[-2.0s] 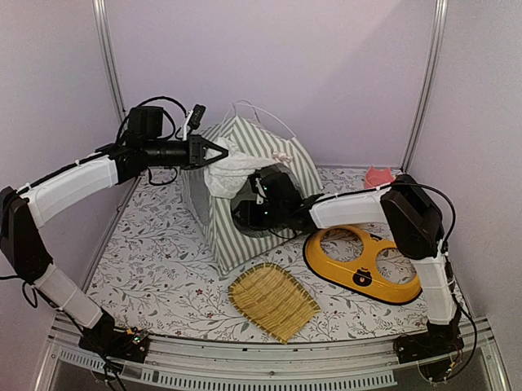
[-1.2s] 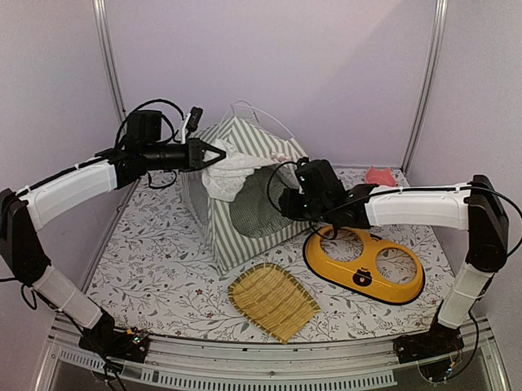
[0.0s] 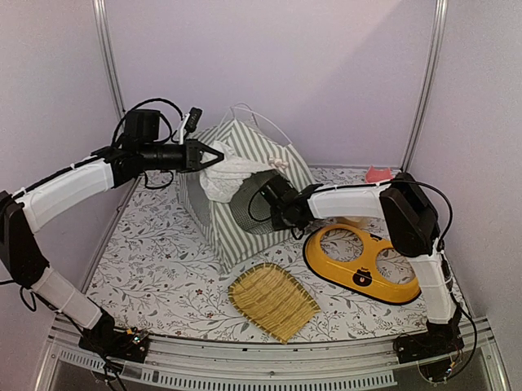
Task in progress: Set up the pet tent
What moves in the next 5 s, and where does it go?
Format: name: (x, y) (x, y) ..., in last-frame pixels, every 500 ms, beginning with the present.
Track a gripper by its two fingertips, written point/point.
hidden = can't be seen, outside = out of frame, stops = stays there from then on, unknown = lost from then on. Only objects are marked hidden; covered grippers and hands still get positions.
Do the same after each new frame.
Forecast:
green striped pet tent: (245, 193) (236, 187) (230, 185) (230, 185) (230, 185) (228, 183) (219, 173) stops
robot's left gripper: (221, 157)/(221, 157) (206, 152)/(206, 152) (202, 152)/(202, 152) (202, 152)/(202, 152) (202, 152)/(202, 152) (202, 151)/(202, 151) (194, 132)/(195, 132) (182, 144)/(188, 144) (214, 170)/(214, 170) (208, 213)/(222, 215) (230, 215)/(231, 216)
robot's right gripper: (281, 218)/(296, 217) (261, 216)/(288, 211) (254, 199)/(283, 196) (268, 201)/(297, 200) (279, 203)/(305, 204) (273, 203)/(297, 205) (237, 207)/(259, 209) (231, 206)/(254, 208) (243, 204)/(267, 206) (269, 205)/(294, 209) (266, 207)/(291, 211)

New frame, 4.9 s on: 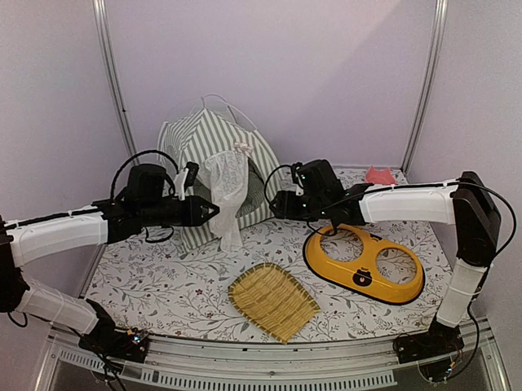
green striped pet tent: (216, 176) (216, 176) (216, 176) (215, 176) (204, 172) stops
robot's left gripper: (217, 211)/(219, 211) (262, 249)/(272, 257) (232, 220)/(246, 223) (191, 224)/(201, 222) (169, 199)/(178, 195) (176, 236)/(190, 233) (194, 246)/(197, 245) (167, 216)/(167, 216) (178, 251)/(189, 252) (192, 249)/(208, 250) (225, 262)/(241, 267)
robot's right gripper: (267, 206)/(292, 210) (284, 215)/(310, 219) (268, 221)/(294, 222) (245, 226)/(267, 223) (245, 212)/(246, 212) (218, 234)/(235, 230) (224, 233)/(227, 232) (235, 217)/(235, 217) (236, 242)/(238, 241) (245, 249)/(269, 243) (309, 231)/(337, 234)

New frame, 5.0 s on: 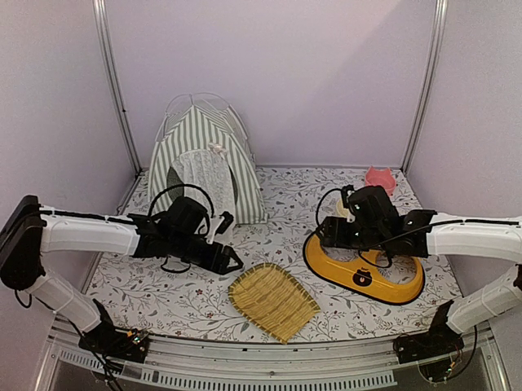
yellow double bowl holder: (364, 264) (364, 264) (364, 264) (364, 264) (352, 261) (315, 265) (306, 266) stops
woven bamboo mat: (272, 301) (272, 301) (272, 301) (272, 301) (272, 301) (253, 315) (248, 319) stops
robot's left gripper: (227, 262)/(243, 267) (276, 279)/(291, 287) (277, 293)/(293, 299) (279, 282)/(295, 289) (269, 265)/(286, 271) (250, 245)/(266, 249) (247, 249)/(264, 253) (244, 246)/(265, 251) (237, 238)/(263, 243) (229, 235)/(255, 240) (227, 237)/(253, 241)
robot's right gripper: (313, 231)/(342, 234) (338, 224)/(365, 232) (354, 224)/(381, 234) (358, 247)/(385, 257) (340, 253)/(365, 259) (290, 263)/(318, 260) (295, 241)/(326, 243) (335, 213)/(363, 220) (356, 201)/(382, 211) (346, 205)/(370, 213) (351, 207)/(374, 214)

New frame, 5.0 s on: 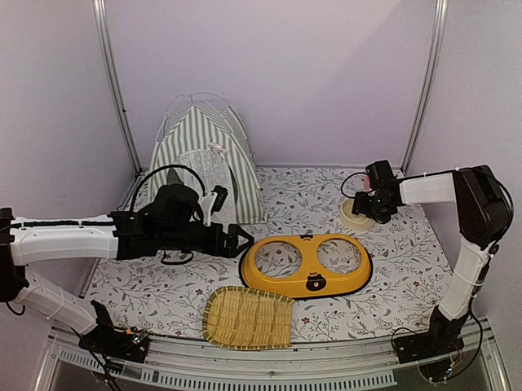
cream pet bowl: (357, 215) (357, 214) (359, 216) (362, 206) (348, 209) (320, 225) (282, 251) (275, 257) stops
robot's left gripper: (227, 237)/(253, 241) (227, 237)/(253, 240) (226, 240)/(252, 243) (226, 241)/(252, 244) (226, 239)/(252, 242) (226, 238)/(252, 240) (227, 237)/(253, 240) (226, 238)/(252, 241) (227, 239)/(253, 242) (231, 247)/(256, 250) (230, 245)/(256, 248)
robot's right gripper: (352, 207)/(375, 215) (367, 209)/(390, 217) (369, 218)/(377, 221) (376, 215)/(377, 215) (375, 197)/(377, 198) (338, 220)/(339, 220) (297, 254)/(298, 253) (290, 249)/(297, 248) (287, 246)/(301, 244) (287, 251)/(305, 247) (332, 197)/(358, 201)

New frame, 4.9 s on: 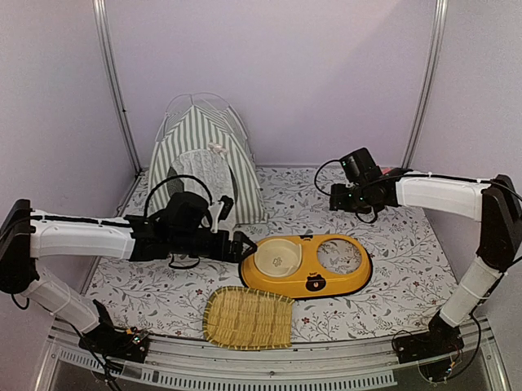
pink cat-ear bowl: (380, 182) (380, 182) (379, 193) (376, 222) (375, 225) (374, 225) (374, 225) (375, 219) (377, 213) (354, 221) (348, 233)
robot's left gripper: (231, 245)/(256, 248) (217, 234)/(243, 236) (211, 234)/(237, 235) (223, 243)/(249, 244) (224, 239)/(250, 241) (225, 238)/(250, 240) (223, 237)/(248, 239) (221, 239)/(247, 241) (221, 239)/(247, 241) (224, 240)/(249, 241) (227, 242)/(252, 244)
robot's right gripper: (327, 201)/(353, 204) (360, 162)/(384, 170) (355, 181)/(376, 190) (345, 221)/(369, 228) (377, 205)/(401, 217) (376, 219)/(400, 231) (378, 221)/(396, 231) (385, 230)/(391, 233) (392, 224)/(393, 225) (365, 227)/(367, 227) (356, 248)/(362, 249)

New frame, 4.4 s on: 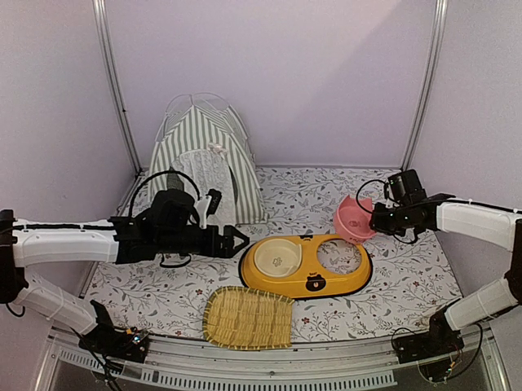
yellow double bowl holder: (306, 266) (306, 266) (306, 266) (305, 267) (311, 262) (330, 237) (333, 225) stops
cream pet bowl: (277, 257) (277, 257) (277, 257) (277, 258) (284, 251) (308, 228) (311, 218) stops
pink cat-ear bowl: (355, 220) (349, 232) (343, 244) (338, 254) (342, 248) (359, 227) (361, 210) stops
robot's left gripper: (223, 239)/(248, 241) (226, 242)/(252, 244) (228, 244)/(253, 246) (233, 257)/(256, 259) (254, 268)/(269, 270) (282, 254)/(296, 256) (278, 244)/(293, 245) (228, 224)/(244, 224) (166, 218)/(190, 213) (141, 230)/(166, 220) (131, 227)/(157, 215)
robot's right gripper: (370, 223)/(372, 224) (356, 247)/(360, 248) (351, 246)/(362, 248) (309, 284)/(322, 284) (295, 289)/(312, 290) (318, 257)/(338, 262) (325, 240)/(350, 245) (344, 213)/(371, 219) (394, 208)/(420, 214) (396, 203)/(424, 204) (398, 200)/(425, 201)

